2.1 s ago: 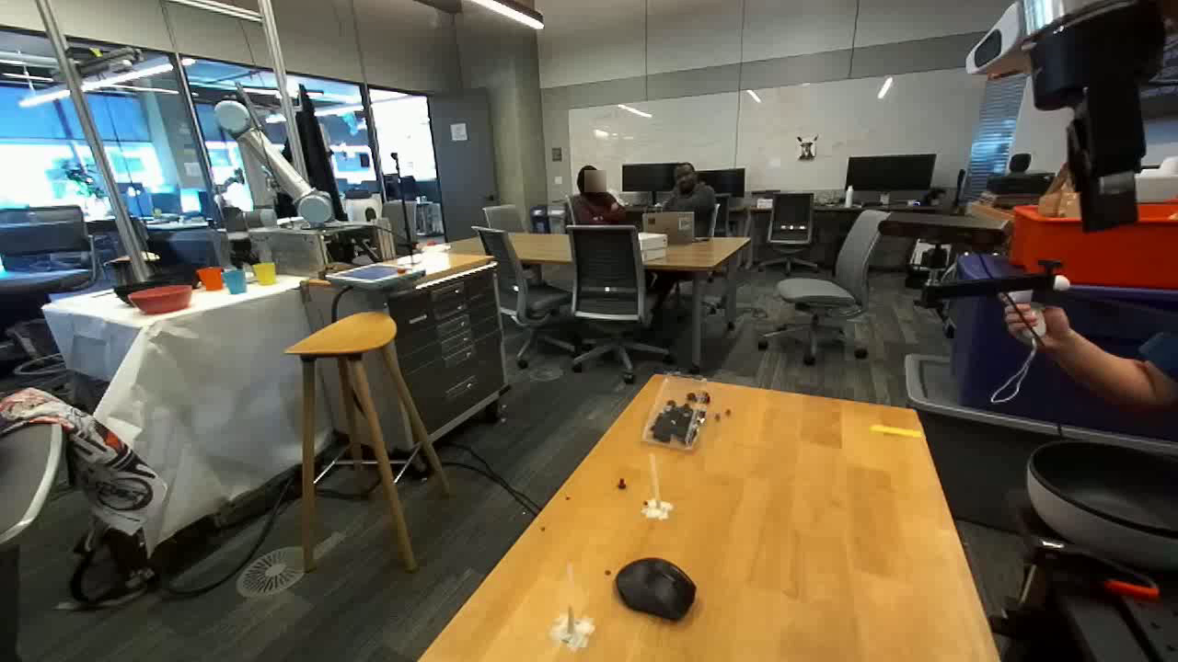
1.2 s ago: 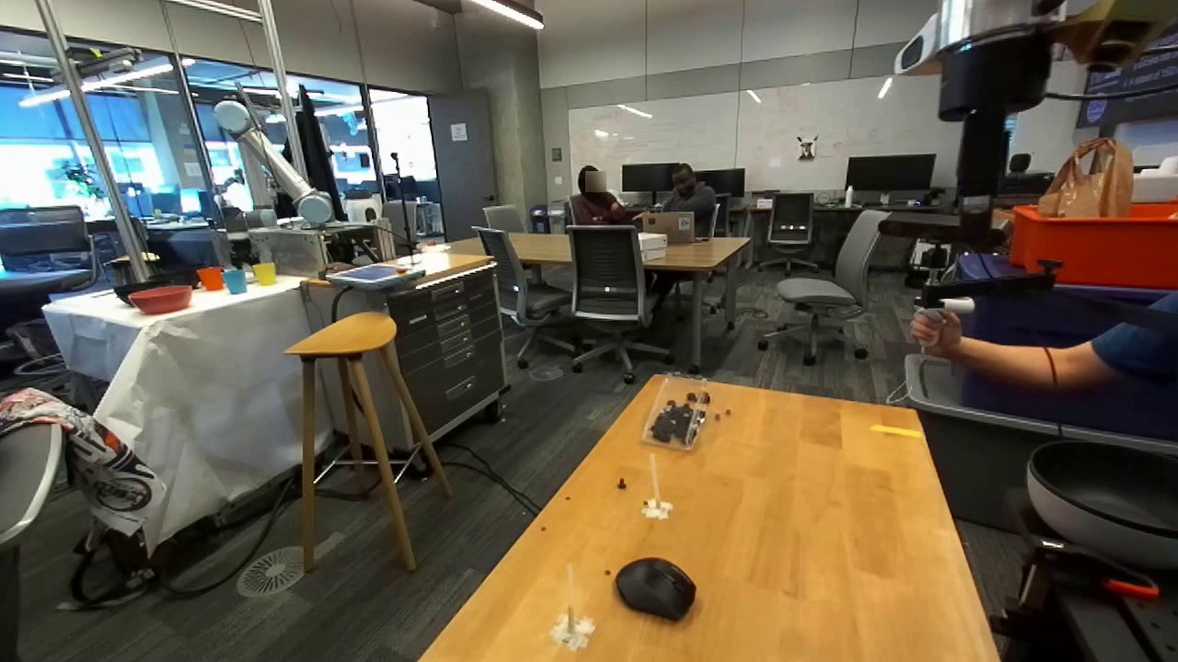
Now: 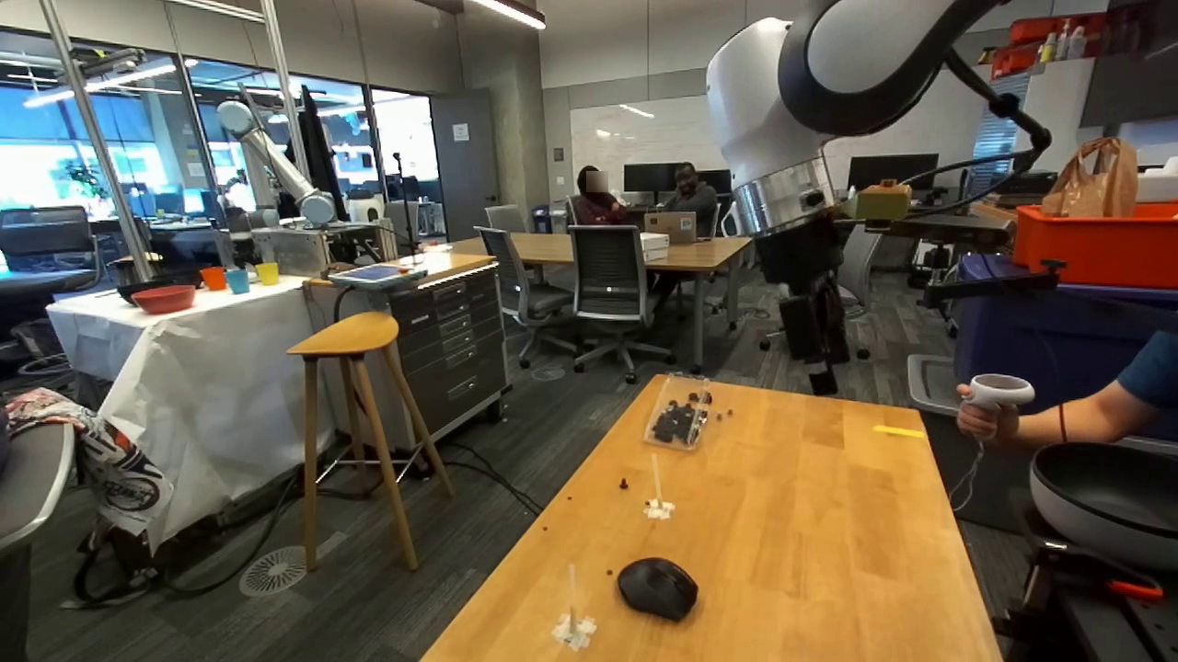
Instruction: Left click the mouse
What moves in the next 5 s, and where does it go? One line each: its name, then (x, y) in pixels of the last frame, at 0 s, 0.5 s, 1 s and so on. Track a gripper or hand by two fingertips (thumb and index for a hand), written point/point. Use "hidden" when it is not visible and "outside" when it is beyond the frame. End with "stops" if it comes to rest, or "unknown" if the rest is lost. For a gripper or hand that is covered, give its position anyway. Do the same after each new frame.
human hand: (979, 390)/(959, 395) (984, 423)/(962, 428) (994, 395)/(972, 403) (1001, 416)/(979, 418) (996, 452)/(972, 456) (994, 465)/(970, 470) (990, 485)/(966, 493) (987, 494)/(963, 501) (988, 492)/(964, 500) (993, 465)/(969, 470) (998, 439)/(972, 445)
gripper: (840, 363)/(828, 393) (846, 438)/(841, 486) (806, 447)/(792, 498) (775, 432)/(758, 480) (712, 428)/(684, 473) (698, 504)/(685, 528) (684, 540)/(684, 541) (676, 562)/(676, 564) (676, 570)/(675, 571) (671, 566)/(671, 567) (650, 541)/(649, 542)

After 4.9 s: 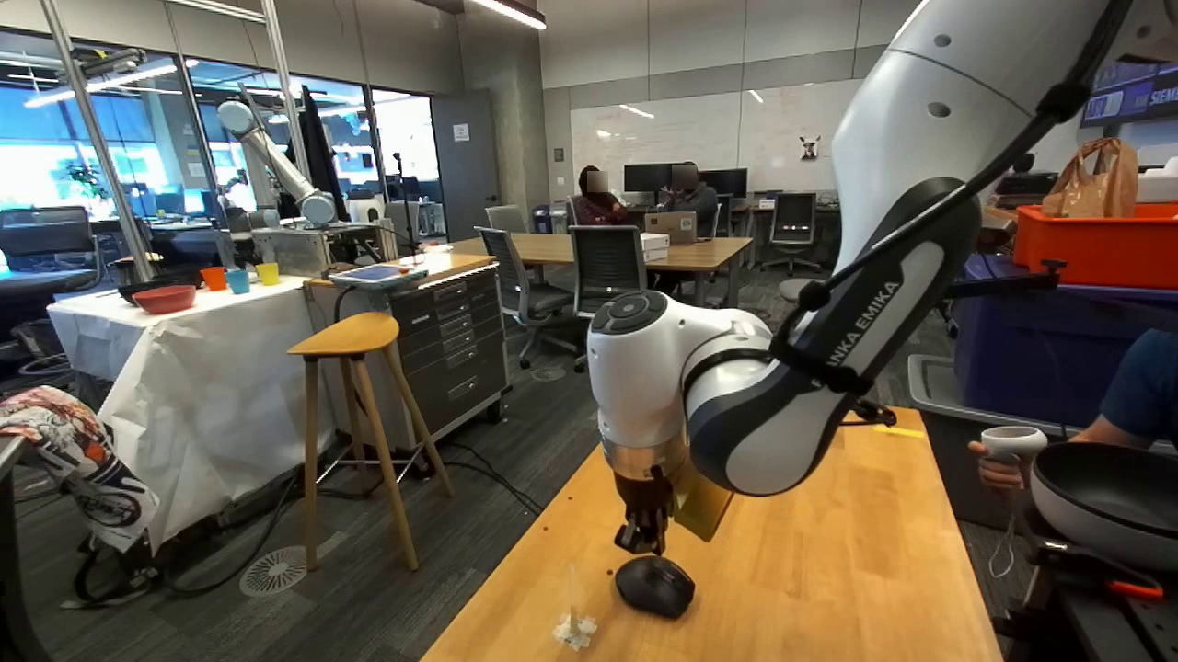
human hand: (996, 443)/(970, 449) (1005, 427)/(979, 434) (1014, 413)/(988, 420) (1013, 418)/(987, 424) (1008, 432)/(982, 437) (999, 451)/(973, 457) (990, 471)/(964, 476) (983, 488)/(957, 495) (979, 498)/(953, 506) (987, 500)/(964, 510) (1002, 464)/(977, 471)
gripper: (657, 550)/(657, 551) (634, 523)/(633, 525) (655, 504)/(654, 506) (672, 484)/(671, 486) (682, 489)/(682, 490) (690, 503)/(689, 504) (694, 521)/(693, 522) (692, 541)/(692, 542) (681, 557)/(680, 558) (672, 563)/(671, 564) (671, 563)/(670, 565)

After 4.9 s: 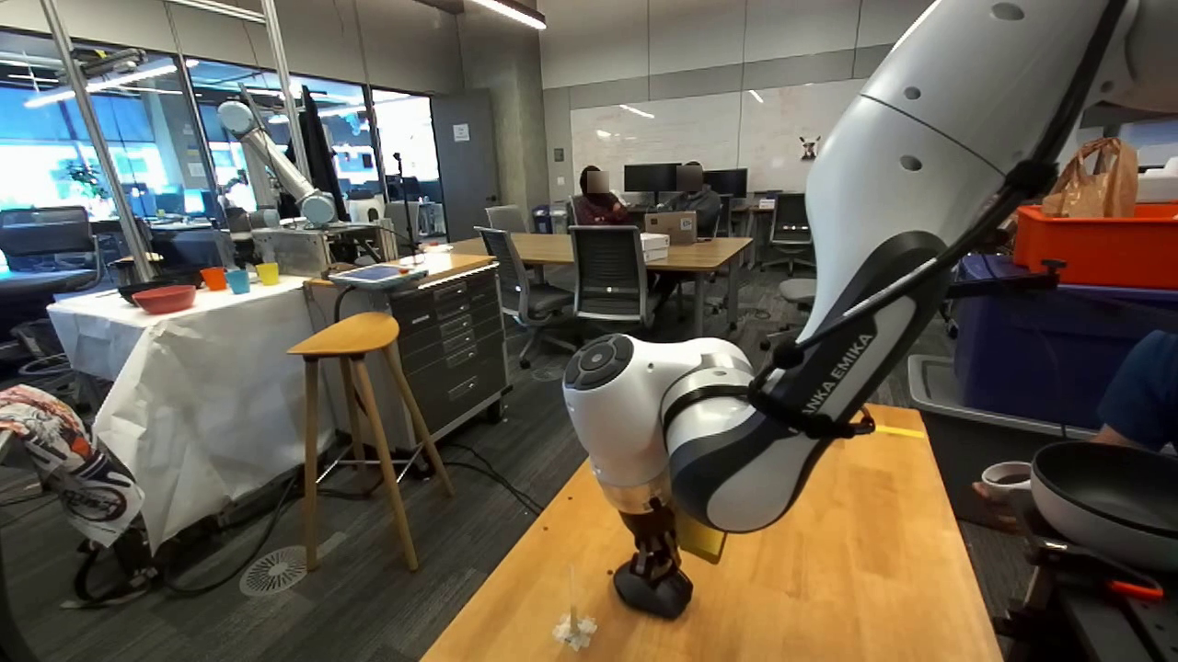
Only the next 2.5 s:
human hand: (998, 480)/(974, 487) (1013, 420)/(986, 427) (1018, 384)/(990, 395) (1016, 355)/(987, 364) (1022, 351)/(993, 361) (1040, 353)/(1012, 368)
gripper: (672, 563)/(672, 564) (656, 551)/(656, 553) (653, 515)/(652, 517) (669, 458)/(668, 460) (690, 410)/(684, 421) (695, 406)/(687, 422)

